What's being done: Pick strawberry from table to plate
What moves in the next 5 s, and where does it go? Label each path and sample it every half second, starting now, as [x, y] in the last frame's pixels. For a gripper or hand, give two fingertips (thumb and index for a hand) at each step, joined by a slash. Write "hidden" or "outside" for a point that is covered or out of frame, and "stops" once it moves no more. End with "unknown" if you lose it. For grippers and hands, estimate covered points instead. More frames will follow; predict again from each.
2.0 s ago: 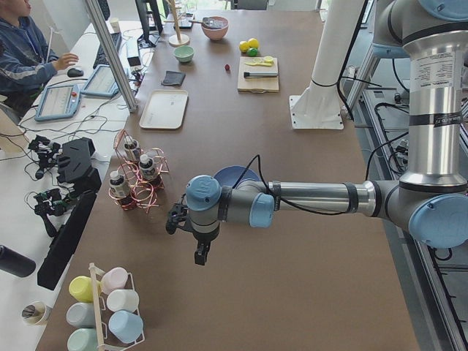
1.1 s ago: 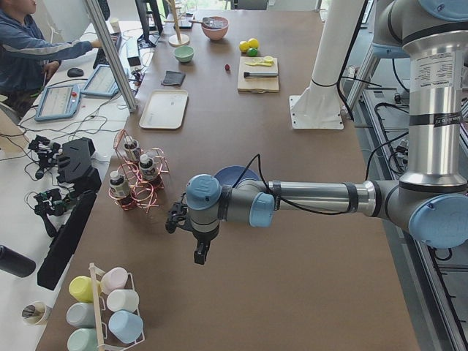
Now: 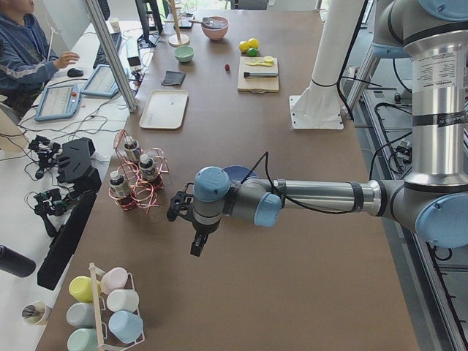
blue plate: [238, 184] [238, 184] [238, 184] [238, 184] [238, 184] [238, 184] [238, 184] [233, 175] [227, 162] [221, 147] [221, 121]
hand on the left: [75, 59]/[80, 56] [75, 62]/[81, 61] [76, 65]/[82, 66] [76, 68]/[83, 71] [76, 69]/[83, 72] [76, 69]/[83, 72] [76, 69]/[83, 72] [67, 72]/[74, 75] [55, 77]/[61, 79] [47, 79]/[51, 80] [51, 68]/[55, 71]
hand on the right: outside outside outside [47, 65]/[45, 68] [47, 65]/[45, 68] [47, 66]/[45, 68] [47, 66]/[45, 69] [47, 68]/[44, 71] [46, 70]/[44, 74] [46, 69]/[45, 74] [43, 56]/[47, 63]
robot's left gripper: [198, 251]/[208, 227] [194, 249]/[206, 225] [199, 233]/[212, 211] [205, 220]/[218, 201] [215, 221]/[225, 202] [223, 219]/[231, 201] [226, 216]/[233, 200] [227, 209]/[229, 203] [223, 196]/[223, 195] [213, 169]/[213, 168] [214, 141]/[215, 140]

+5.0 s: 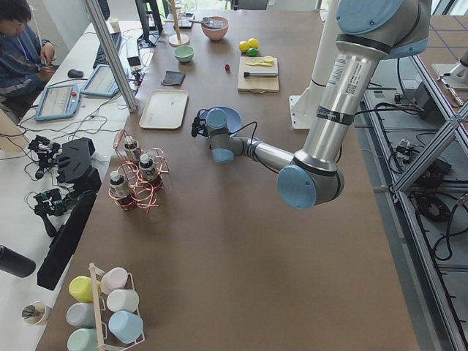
blue plate: [221, 121] [223, 112] [225, 106] stops
hand on the left: [52, 67]/[56, 70] [45, 77]/[49, 80] [41, 84]/[45, 87] [42, 85]/[46, 88] [43, 86]/[47, 88] [44, 86]/[48, 88] [45, 82]/[48, 85] [43, 73]/[46, 75] [28, 43]/[29, 40] [14, 13]/[12, 5] [14, 11]/[12, 3]
hand on the right: [43, 56]/[48, 63] [39, 62]/[44, 71] [37, 67]/[41, 77] [39, 67]/[43, 76] [40, 67]/[45, 76] [41, 67]/[46, 76] [40, 68]/[44, 76] [38, 69]/[42, 76] stops
robot's left gripper: [214, 142]/[214, 142] [220, 125]/[220, 124] [220, 122]/[221, 120] [215, 130]/[218, 115] [201, 155]/[207, 138] [184, 201]/[196, 184] [175, 245]/[192, 224] [184, 260]/[201, 237] stops
robot's right gripper: [236, 14]/[234, 9] [236, 14]/[234, 9] [236, 15]/[234, 9] [232, 18]/[231, 12] [224, 33]/[225, 27] [219, 48]/[222, 41] [219, 58]/[221, 52] [222, 67]/[224, 60] [225, 71]/[227, 63] [227, 73]/[228, 66] [227, 74]/[228, 67]

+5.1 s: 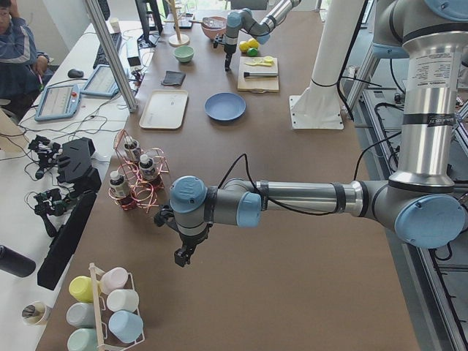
red strawberry: [227, 67] [225, 69] [224, 70] [223, 82] [223, 96] [226, 103] stops
hand on the left: [14, 11]/[12, 3] [14, 11]/[12, 3] [14, 11]/[12, 3] [14, 11]/[12, 3] [14, 12]/[12, 3] [13, 12]/[11, 3] [10, 12]/[8, 3] [7, 12]/[5, 3] [4, 12]/[2, 4] [2, 12]/[1, 4] [8, 17]/[8, 8]
robot's left gripper: [187, 261]/[204, 239] [187, 261]/[204, 239] [189, 263]/[206, 240] [192, 265]/[208, 241] [195, 261]/[210, 237] [198, 255]/[212, 231] [198, 255]/[212, 231] [198, 255]/[212, 232] [199, 257]/[213, 233] [202, 268]/[216, 244] [204, 276]/[218, 251]
robot's right gripper: [227, 74]/[228, 68] [227, 74]/[228, 71] [225, 74]/[226, 71] [223, 82]/[225, 80] [222, 102]/[225, 100] [226, 108]/[229, 106] [227, 110]/[230, 107] [225, 110]/[231, 106] [218, 103]/[227, 96] [207, 82]/[215, 73] [208, 50]/[211, 41]

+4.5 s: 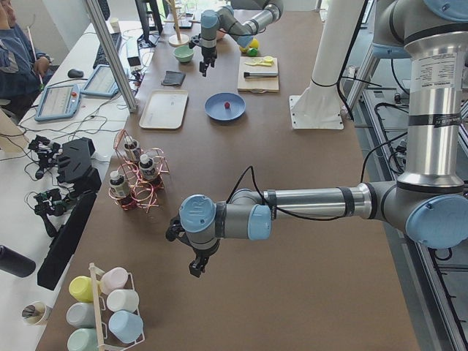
hand on the left: [2, 12]/[1, 4] [8, 18]/[9, 8] [14, 23]/[17, 13] [23, 32]/[27, 24] [33, 51]/[38, 50] [44, 70]/[49, 75] [43, 76]/[48, 82] [40, 80]/[45, 86] [40, 83]/[45, 87] stops
robot's left gripper: [202, 269]/[216, 245] [205, 276]/[218, 251] [205, 276]/[219, 252] [205, 276]/[219, 251] [206, 278]/[220, 252] [208, 278]/[221, 253] stops
robot's right gripper: [206, 79]/[213, 71] [210, 47]/[212, 38] [224, 23]/[223, 15] [234, 10]/[231, 3] [238, 8]/[236, 1] stops

